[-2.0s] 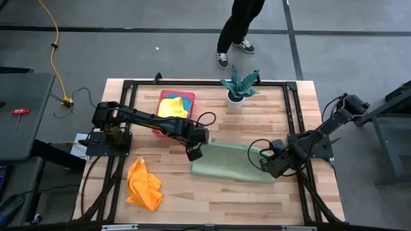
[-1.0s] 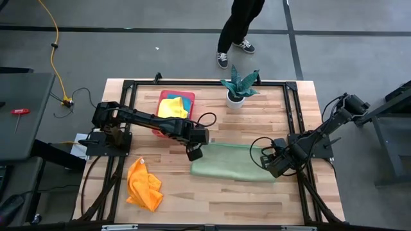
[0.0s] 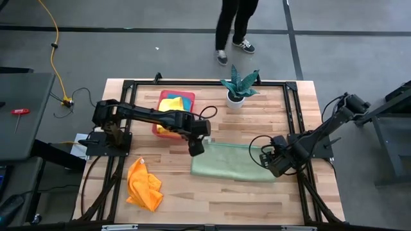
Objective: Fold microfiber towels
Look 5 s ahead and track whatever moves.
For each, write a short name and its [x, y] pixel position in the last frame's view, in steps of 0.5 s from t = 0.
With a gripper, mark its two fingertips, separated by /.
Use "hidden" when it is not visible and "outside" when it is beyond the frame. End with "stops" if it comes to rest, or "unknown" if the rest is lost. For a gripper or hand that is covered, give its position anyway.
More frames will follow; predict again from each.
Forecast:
green microfiber towel: [233, 162] [233, 162] [233, 162] [233, 162] [233, 162] [233, 162] [233, 162] [242, 161] [247, 160] [242, 160] [234, 160]
robot's left gripper: [195, 135]/[198, 142] [204, 150]/[206, 157] [206, 152]/[208, 159] [205, 152]/[208, 159] [204, 153]/[206, 160] [204, 153]/[205, 160] [200, 149]/[202, 156] [199, 127]/[199, 135] [202, 138]/[203, 145] [200, 156]/[201, 164] [200, 160]/[201, 167]
robot's right gripper: [267, 158]/[275, 156] [272, 162]/[279, 160] [264, 155]/[271, 155] [256, 158]/[261, 156] [273, 161]/[280, 160] [269, 163]/[276, 163] [268, 164]/[272, 164] [279, 159]/[279, 159] [278, 159]/[278, 159] [259, 157]/[259, 157] [235, 156]/[235, 156]

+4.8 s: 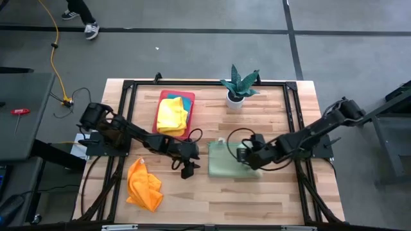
robot's left gripper: [199, 159]/[200, 167] [202, 160]/[203, 167] [203, 159]/[203, 167] [203, 159]/[203, 166] [201, 155]/[202, 162] [204, 137]/[204, 144] [206, 138]/[205, 145] [206, 135]/[205, 142] [207, 146]/[207, 153] [226, 161]/[227, 168] [228, 166]/[228, 166]
robot's right gripper: [243, 156]/[243, 156] [225, 155]/[225, 155] [219, 156]/[219, 156] [219, 157]/[221, 157] [229, 146]/[236, 144] [249, 160]/[255, 160] [244, 164]/[251, 164] [241, 164]/[247, 165] [249, 164]/[250, 164] [261, 159]/[261, 159] [256, 162]/[256, 162]

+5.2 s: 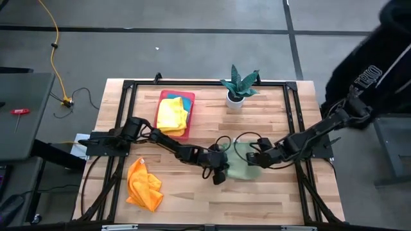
green microfiber towel: [242, 160] [236, 160] [233, 160] [231, 160] [223, 158] [223, 158] [222, 157] [220, 157] [220, 158] [221, 159] [223, 163]
robot's left gripper: [228, 167]/[228, 167] [229, 169]/[229, 169] [227, 167]/[227, 167] [223, 166]/[223, 166] [216, 154]/[216, 154] [227, 159]/[227, 159] [214, 169]/[214, 169] [210, 165]/[210, 165] [210, 147]/[210, 147] [206, 163]/[206, 163] [211, 178]/[211, 178]
robot's right gripper: [252, 162]/[252, 162] [238, 164]/[238, 164] [232, 161]/[232, 161] [229, 161]/[234, 162] [238, 151]/[245, 151] [239, 150]/[246, 150] [240, 149]/[247, 149] [241, 149]/[248, 149] [241, 149]/[248, 149] [241, 151]/[248, 150] [243, 162]/[250, 160]

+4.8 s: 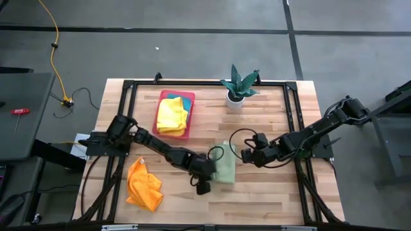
green microfiber towel: [223, 163] [223, 163] [223, 163] [223, 163] [220, 160] [219, 157] [217, 157] [216, 158] [216, 160] [215, 159] [213, 154]
robot's left gripper: [211, 180]/[211, 180] [202, 164]/[202, 164] [201, 154]/[201, 154] [196, 148]/[196, 148] [187, 135]/[187, 135] [180, 131]/[180, 131] [189, 128]/[189, 135] [213, 137]/[210, 149] [217, 152]/[213, 162] [212, 152]/[208, 163] [206, 157]/[206, 158]
robot's right gripper: [243, 156]/[250, 155] [239, 164]/[245, 163] [234, 165]/[240, 165] [227, 166]/[232, 167] [226, 160]/[228, 160] [221, 155]/[221, 155] [222, 157]/[222, 157] [222, 160]/[222, 160] [222, 159]/[222, 159] stops

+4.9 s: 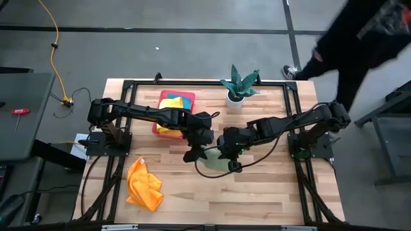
green microfiber towel: [216, 159] [204, 136] [192, 112] [188, 103] [187, 98] [189, 97] [193, 97] [195, 97] [188, 97] [180, 97] [177, 98]
robot's left gripper: [208, 156]/[206, 160] [198, 152]/[198, 152] [180, 122]/[180, 122] [175, 99]/[175, 99] [174, 99]/[174, 99] [180, 97]/[180, 97] [178, 100]/[178, 100] [190, 98]/[190, 98] [183, 99]/[183, 99] [170, 98]/[170, 98] [166, 98]/[167, 98]
robot's right gripper: [219, 157]/[219, 157] [221, 155]/[221, 152] [227, 145]/[229, 138] [230, 137]/[232, 130] stops

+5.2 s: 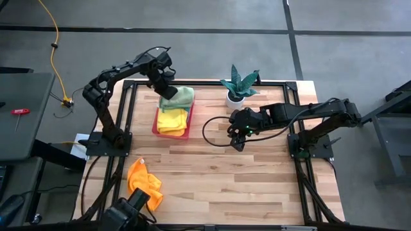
robot's left gripper: [168, 99]/[169, 100] [164, 94]/[168, 97] [166, 78]/[172, 83] [190, 83]/[190, 83] [189, 98]/[189, 98] [189, 99]/[189, 99] [174, 91]/[174, 91] [171, 94]/[171, 94] [173, 100]/[173, 100] [175, 84]/[175, 84] [190, 93]/[190, 93]

